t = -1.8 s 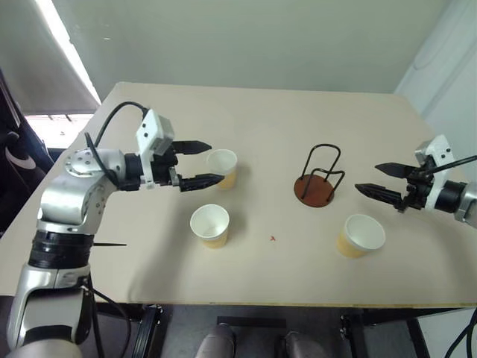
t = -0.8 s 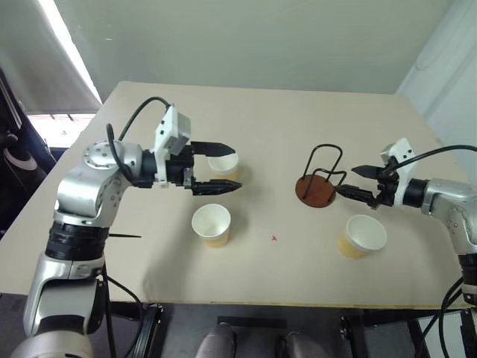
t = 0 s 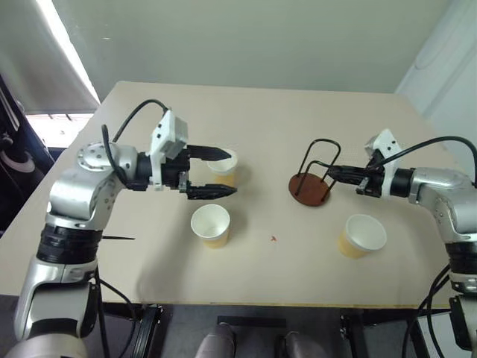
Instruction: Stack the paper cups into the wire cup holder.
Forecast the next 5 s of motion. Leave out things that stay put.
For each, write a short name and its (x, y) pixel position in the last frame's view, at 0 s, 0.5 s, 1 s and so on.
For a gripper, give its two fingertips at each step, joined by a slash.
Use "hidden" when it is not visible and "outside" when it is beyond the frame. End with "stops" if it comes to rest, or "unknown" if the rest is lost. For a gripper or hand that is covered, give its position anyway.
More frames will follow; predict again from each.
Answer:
black wire cup holder with wooden base: (314, 175) (280, 195) (277, 213) (275, 222) stops
left gripper: (232, 156)/(238, 190) (227, 180)/(229, 215) (227, 179)/(229, 214) (227, 178)/(229, 213) (216, 181)/(216, 217) (204, 200)/(195, 244) (205, 212)/(190, 254) (208, 220)/(191, 259) (210, 225)/(192, 263) (207, 235)/(199, 253) (199, 240)/(198, 246)
right gripper: (329, 168)/(326, 173) (297, 190)/(296, 195) (291, 207)/(290, 211) (292, 205)/(289, 233) (312, 168)/(306, 207) (311, 156)/(303, 197) (307, 162)/(297, 202) (304, 173)/(295, 213) (303, 185)/(299, 229) stops

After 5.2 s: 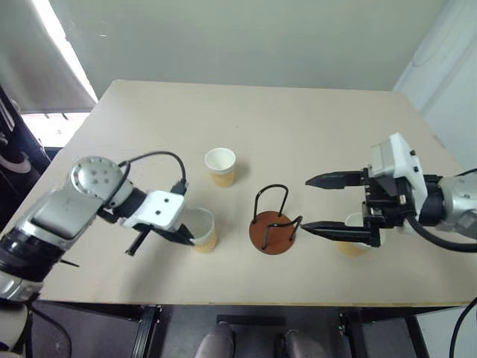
tan and white paper cup: (199, 230) (235, 170) (271, 169) (279, 186) (279, 207) (279, 216) (279, 216) (279, 216) (279, 216) (277, 216) (274, 216)
tan and white paper cup: (361, 236) (361, 236) (361, 236) (361, 236) (361, 236) (361, 236) (365, 234) (366, 234) (367, 233) (344, 198) (317, 155)
left gripper: (195, 239)/(195, 245) (229, 174)/(232, 183) (262, 168)/(265, 181) (272, 186)/(274, 198) (280, 195)/(273, 207) (301, 151)/(281, 194) (243, 154)/(231, 195) (239, 162)/(229, 202) (236, 165)/(227, 206) (223, 166)/(216, 206) (206, 165)/(202, 204)
right gripper: (305, 183)/(300, 226) (315, 183)/(309, 222) (325, 182)/(320, 222) (326, 183)/(320, 224) (326, 181)/(320, 222) (329, 183)/(321, 222) (355, 217)/(350, 257) (363, 227)/(358, 253) (365, 238)/(361, 248) (350, 206)/(342, 218) (329, 165)/(317, 179)

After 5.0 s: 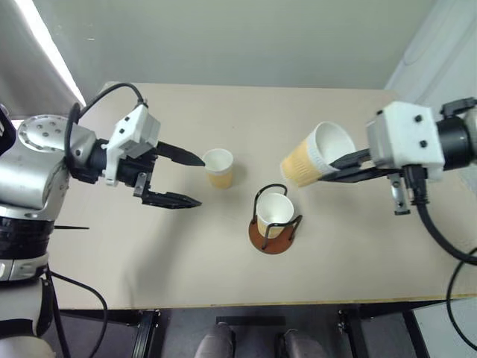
tan and white paper cup: (317, 155) (304, 170) (291, 185) (284, 197) (274, 210) stops
left gripper: (206, 165)/(202, 204) (205, 160)/(203, 200) (204, 156)/(203, 196) (204, 155)/(204, 195) (204, 155)/(204, 195) (203, 150)/(205, 190) (215, 141)/(216, 179) (209, 148)/(209, 181) (214, 152)/(213, 181) (217, 155)/(215, 183) (216, 158)/(213, 187)
right gripper: (329, 165)/(317, 179) (314, 178)/(306, 192) (300, 192)/(295, 205) (294, 197)/(295, 213) (288, 200)/(296, 222) (268, 146)/(274, 194) (282, 134)/(285, 183) (296, 141)/(298, 188) (301, 141)/(303, 187) (307, 127)/(305, 170) (308, 118)/(303, 159)

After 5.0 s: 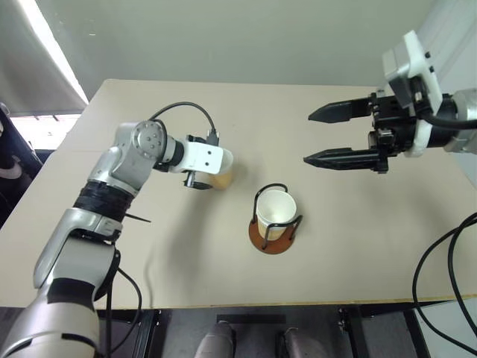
tan and white paper cup: (219, 168) (217, 164) (219, 160) (235, 159) (254, 160) (269, 170) (282, 177) (280, 184) (278, 191) (282, 207) (281, 208)
left gripper: (216, 158)/(213, 187) (220, 170)/(219, 179) (221, 171)/(222, 176) (233, 164)/(238, 177) (248, 162)/(255, 178) (262, 171)/(269, 187) (274, 177)/(280, 195) (275, 185)/(276, 202) (275, 193)/(272, 210) (282, 198)/(267, 221) (282, 149)/(274, 186)
right gripper: (308, 118)/(303, 159) (308, 118)/(303, 159) (322, 125)/(318, 165) (329, 163)/(332, 207) (339, 167)/(341, 213) (357, 149)/(353, 196) (373, 135)/(364, 181) (374, 134)/(364, 180) (375, 133)/(365, 179) (376, 132)/(365, 178) (374, 130)/(360, 169)

